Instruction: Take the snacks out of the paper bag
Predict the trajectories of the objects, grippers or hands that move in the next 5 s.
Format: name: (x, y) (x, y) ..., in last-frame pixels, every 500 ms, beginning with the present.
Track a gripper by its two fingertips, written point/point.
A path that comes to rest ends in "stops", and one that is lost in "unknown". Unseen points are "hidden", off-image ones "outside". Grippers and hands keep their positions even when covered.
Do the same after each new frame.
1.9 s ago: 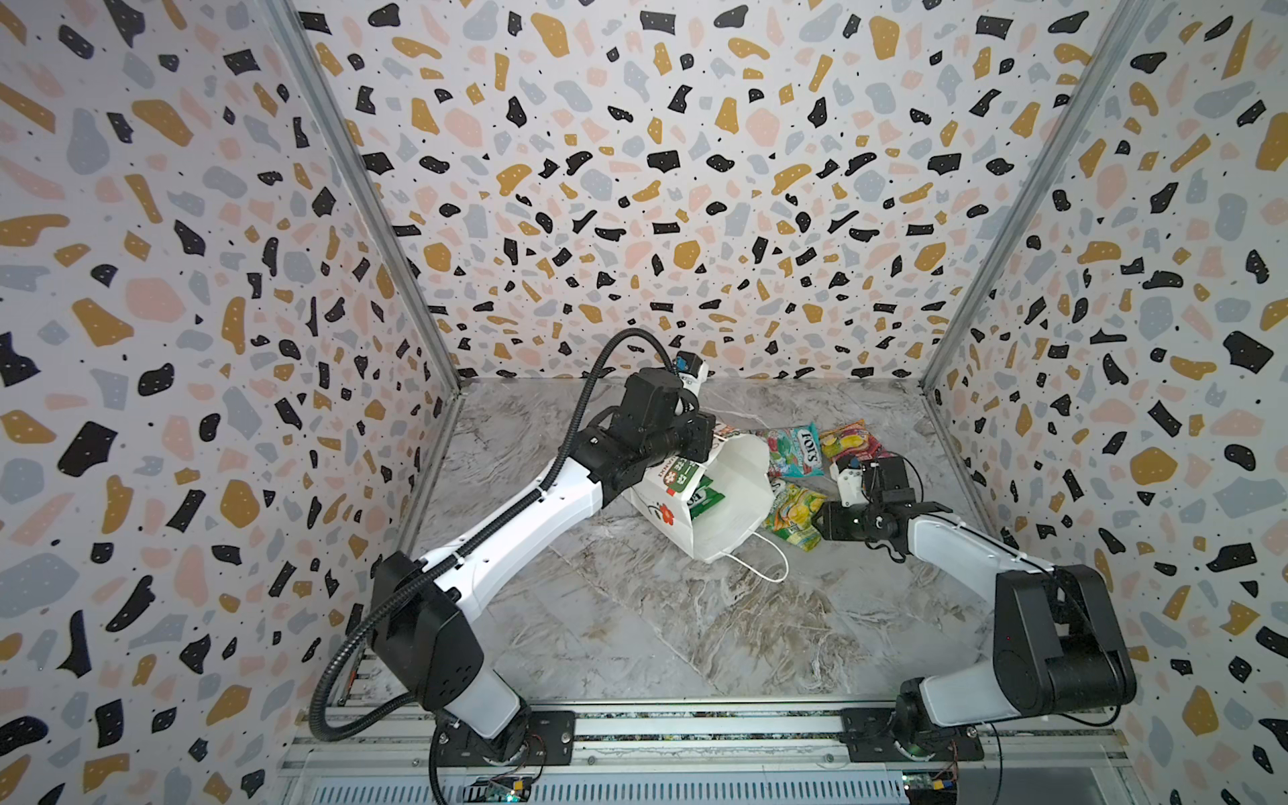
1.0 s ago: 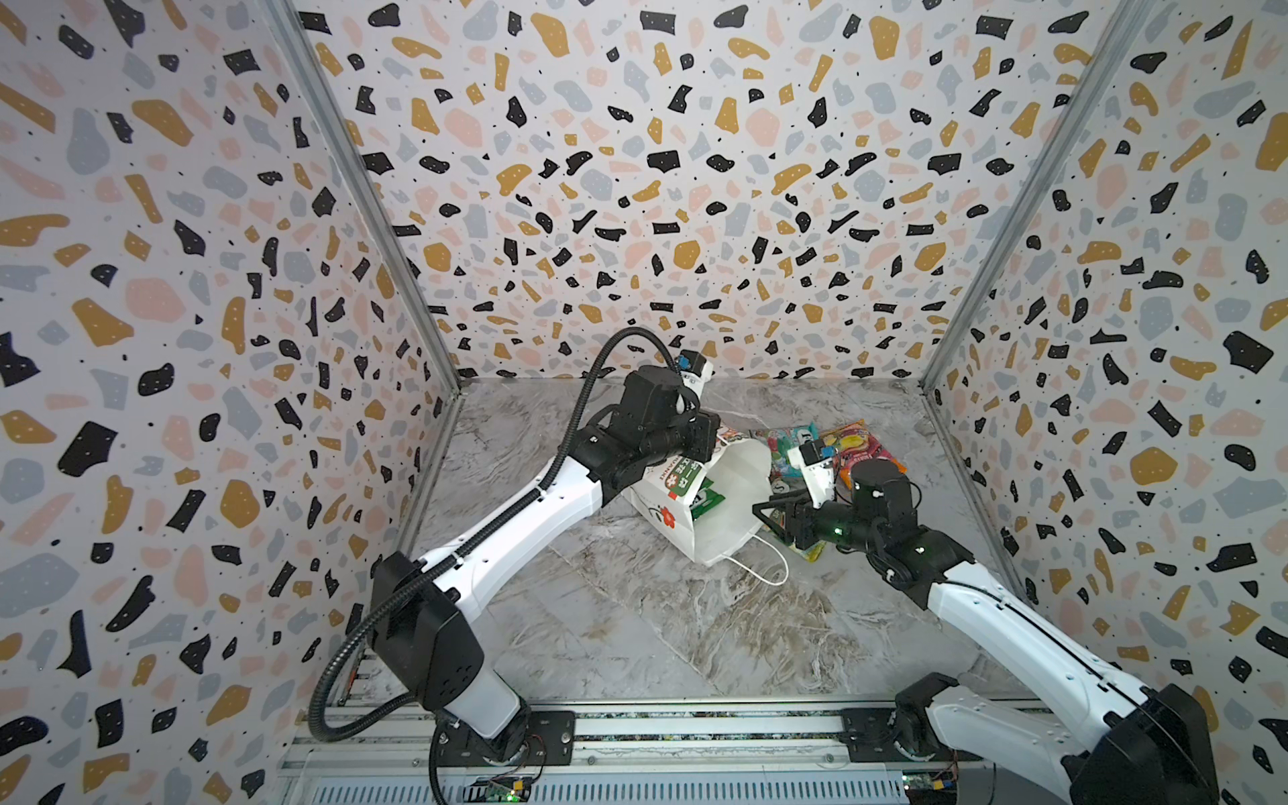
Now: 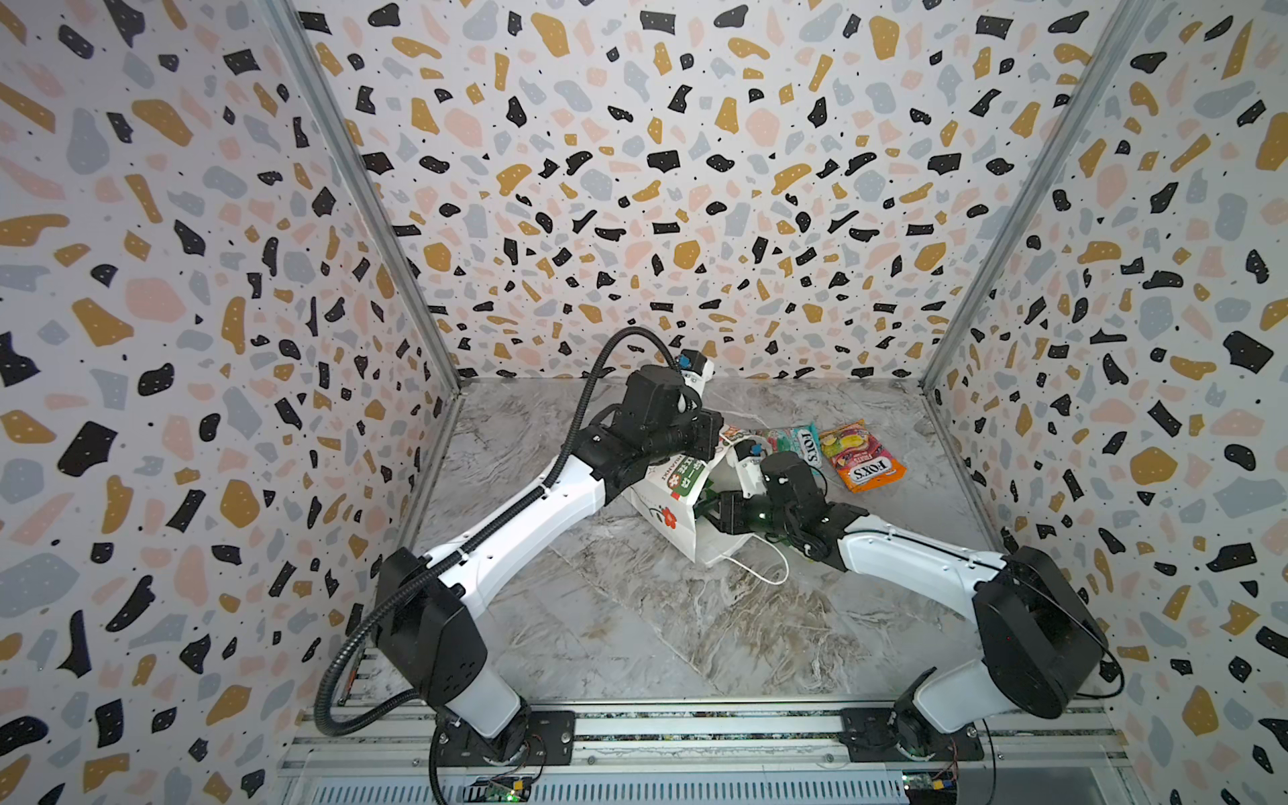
teal candy packet: hidden hidden hidden hidden hidden (712, 489) (770, 492) (834, 491) (884, 506) (879, 517) (873, 523)
robot's right gripper: (699, 508)/(713, 507) (683, 486)/(699, 489) (676, 477)/(691, 482) (677, 479)/(677, 479) (689, 481)/(689, 481) (715, 486)/(715, 486) (769, 478)/(769, 478) (864, 464)/(864, 464) (916, 488)/(916, 488) (892, 533)/(892, 534) (886, 534)/(906, 552)

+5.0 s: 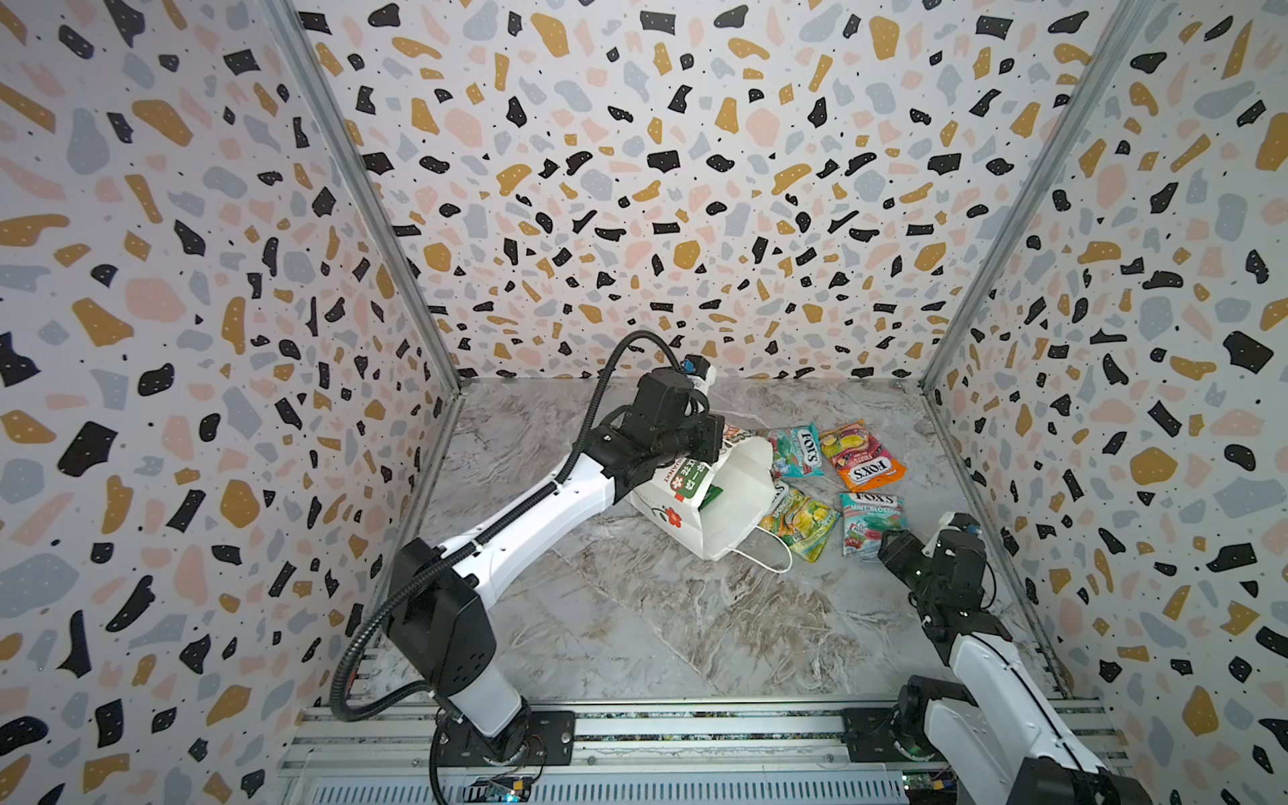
robot's left gripper: (721, 426)/(722, 426) (725, 426)/(726, 426) (729, 426)/(730, 426) (729, 426)/(730, 426) (729, 426)/(730, 426) (729, 427)/(730, 427) (727, 429)/(728, 429) (727, 429)/(728, 429) (714, 430)/(715, 430) (697, 424)/(698, 425) (692, 423)/(694, 423)
robot's right gripper: (886, 534)/(906, 552) (854, 500)/(871, 510) (743, 518)/(757, 515) (710, 523)/(722, 523) (692, 493)/(707, 498) (687, 488)/(703, 495) (675, 485)/(685, 489) (667, 482)/(678, 490) (673, 490)/(673, 490) (697, 494)/(698, 494) (728, 489)/(728, 489)

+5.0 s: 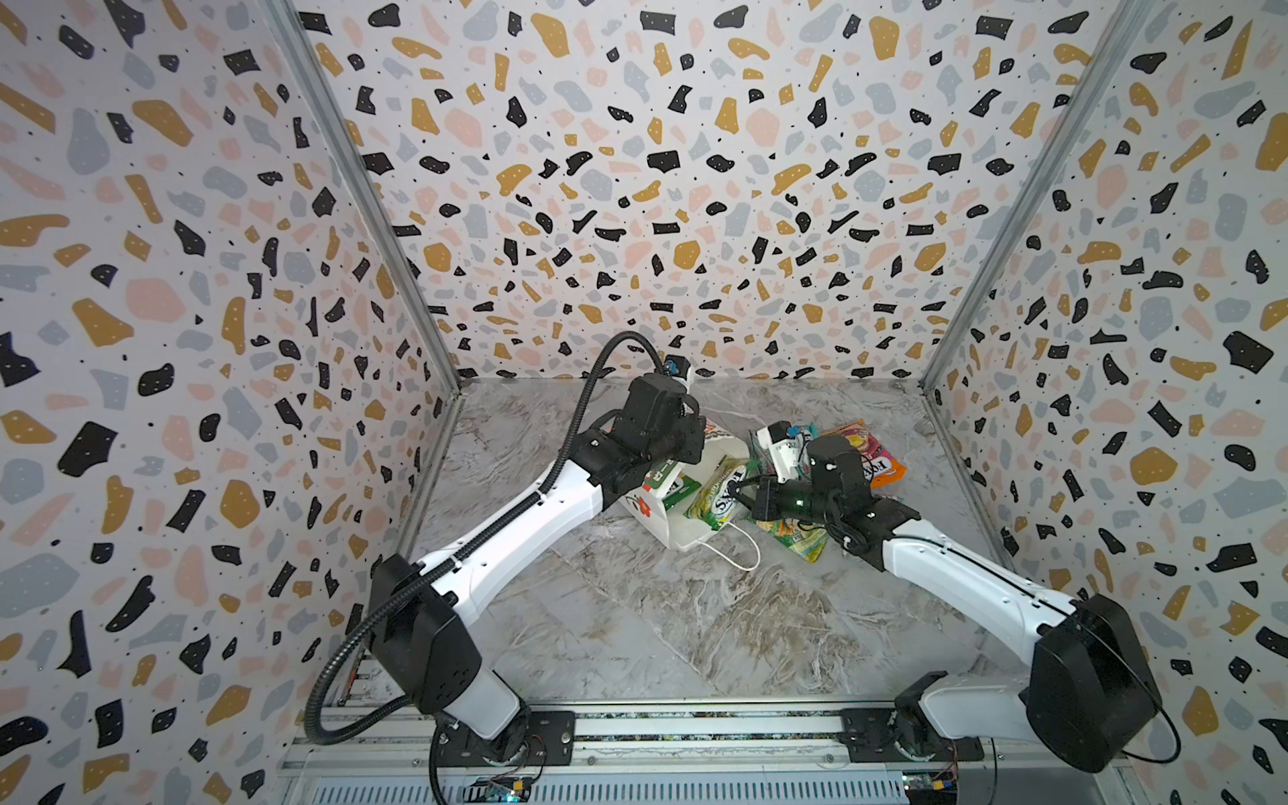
green and yellow candy packet: (718, 493) (747, 489) (803, 513) (781, 542) (759, 572) (761, 580) stops
robot's left gripper: (692, 423)/(694, 423) (690, 420)/(691, 421) (681, 413)/(682, 414) (678, 410)/(679, 411) (681, 410)/(682, 411) (684, 413)/(686, 413) (694, 414)/(696, 414) (717, 408)/(718, 408) (721, 403)/(723, 403) stops
robot's right gripper: (728, 489)/(728, 489) (748, 485)/(748, 485) (803, 507)/(804, 507) (794, 557)/(795, 556) (774, 580)/(774, 580) (787, 568)/(808, 565) (777, 544)/(796, 540) (719, 540)/(734, 536) (699, 519)/(716, 521) (687, 498)/(707, 503) (688, 502)/(711, 508)

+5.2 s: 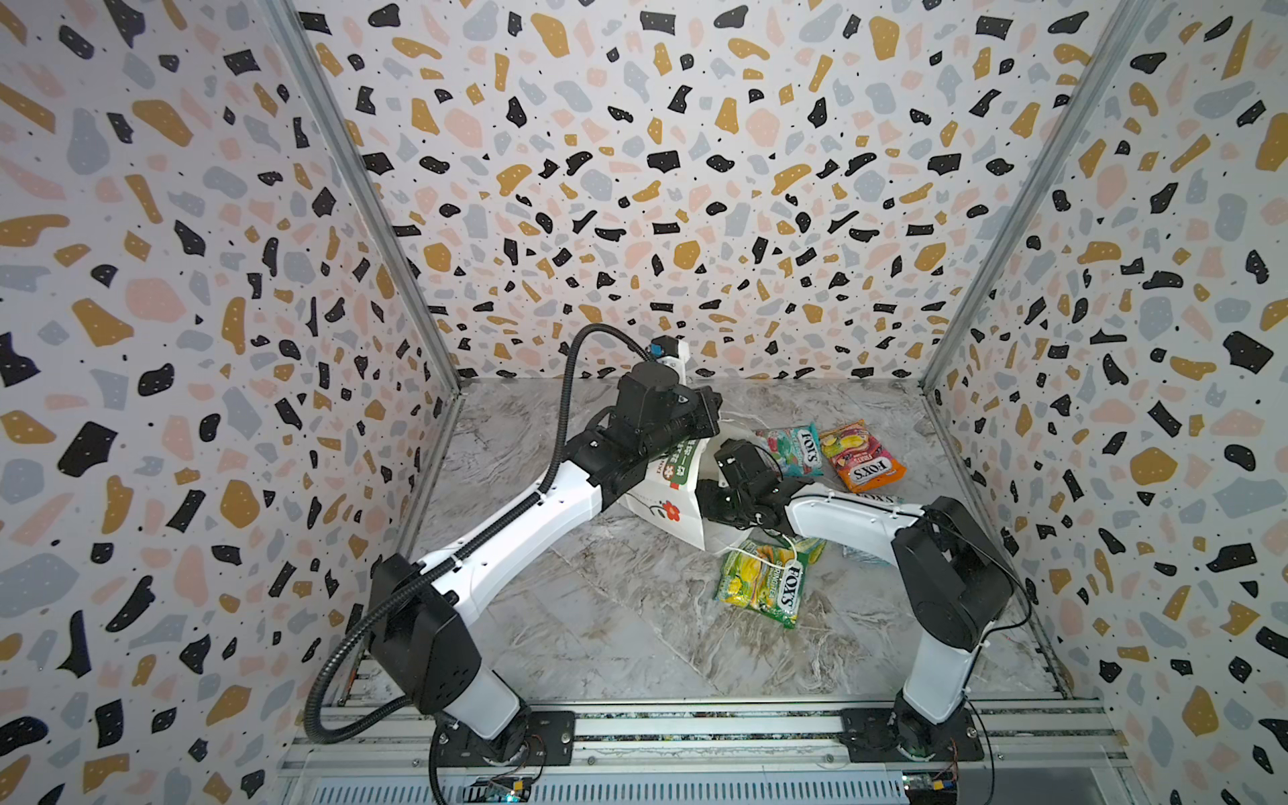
white paper bag with flower print: (688, 487) (688, 484) (690, 482) (690, 474) (681, 475) (670, 477) (664, 487) (660, 491) stops
green and yellow candy packet: hidden hidden hidden (698, 479) (706, 466) (714, 451) (773, 413) (769, 413) (745, 429) (730, 450) (722, 473)
robot's left gripper: (722, 399)/(724, 399) (723, 399)/(724, 398) (714, 396)/(715, 396) (705, 395)/(707, 395) (699, 401)/(700, 401) (682, 403)/(683, 403) (661, 413)/(662, 413) (661, 421)/(662, 421) stops
robot's right gripper: (687, 501)/(710, 507) (683, 495)/(689, 498) (688, 491)/(689, 491) (693, 478)/(693, 478) (702, 474)/(703, 474) (715, 435)/(715, 435) (772, 393)/(772, 393) (764, 398)/(765, 398) (730, 412)/(730, 412) (727, 441)/(727, 441) (732, 465)/(738, 467)

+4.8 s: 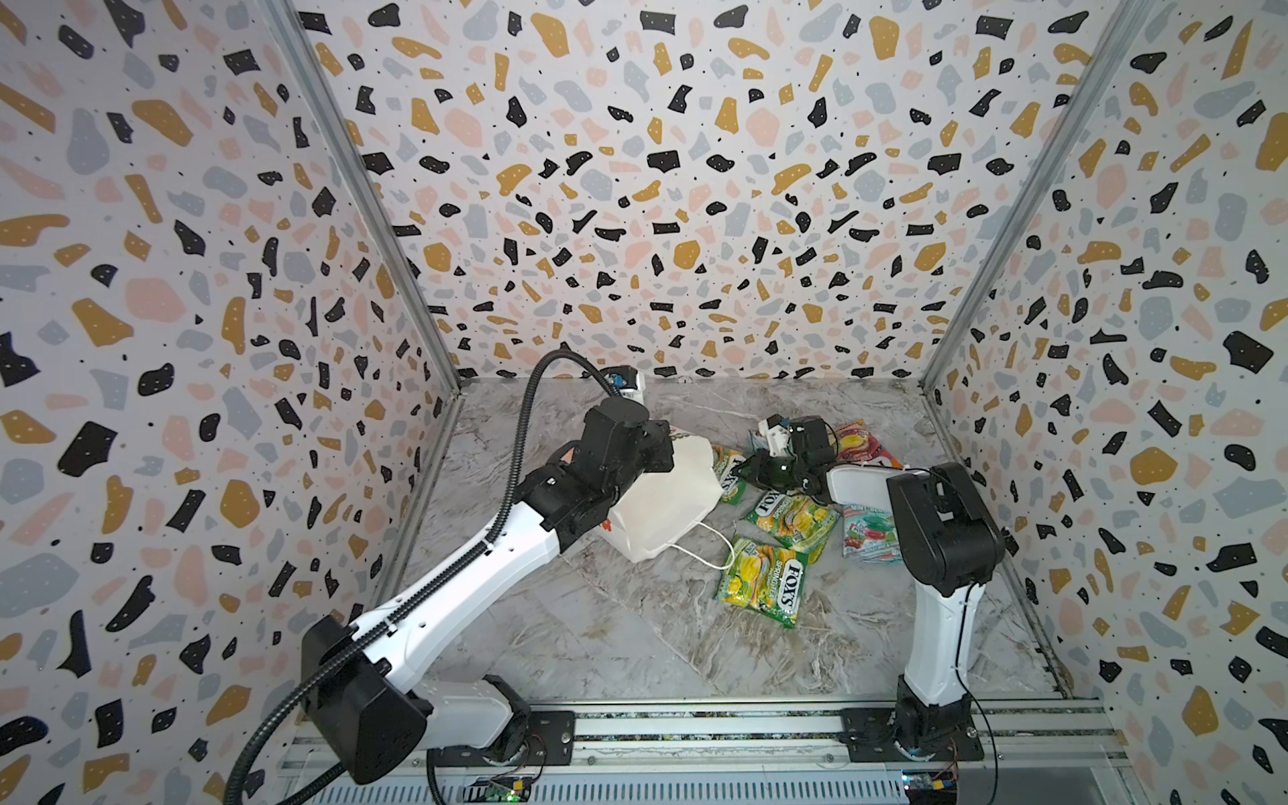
white paper bag with flower print: (656, 495) (656, 495) (656, 495) (656, 495) (656, 495) (661, 479) (652, 470) (636, 454) (625, 440) stops
robot's left gripper: (659, 425)/(660, 425) (659, 425)/(661, 425) (660, 424)/(661, 424) (662, 423)/(663, 423) (662, 423)/(664, 423) (661, 421)/(662, 421) (643, 416)/(645, 416) (615, 405)/(616, 405) (600, 377)/(602, 377) (577, 361)/(619, 360) (523, 337)/(585, 337)
robot's right gripper: (733, 470)/(735, 470) (737, 458)/(752, 463) (754, 492)/(769, 492) (736, 545)/(748, 544) (729, 549)/(732, 549) (737, 509)/(737, 509) (727, 469)/(727, 469) (717, 422)/(718, 422) (699, 388)/(705, 390) (695, 348)/(710, 352) (770, 349)/(793, 354)

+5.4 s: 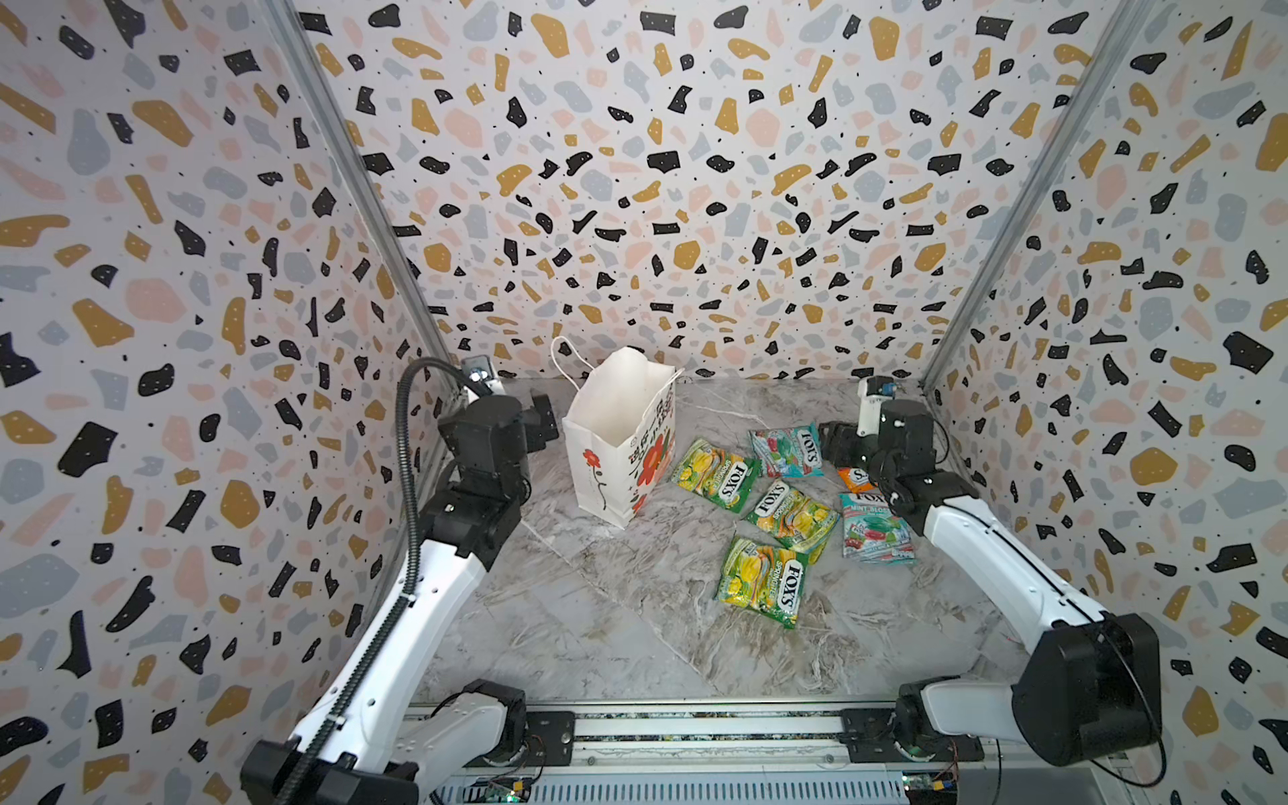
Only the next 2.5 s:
robot's left gripper: (466, 408)/(532, 393) (447, 493)/(506, 466) (454, 537)/(509, 511) (472, 528)/(528, 511) (488, 520)/(543, 511) (480, 508)/(534, 495)
robot's right gripper: (821, 426)/(853, 429) (867, 486)/(904, 493) (883, 515)/(921, 524) (876, 502)/(915, 509) (871, 500)/(909, 504) (853, 487)/(905, 492)

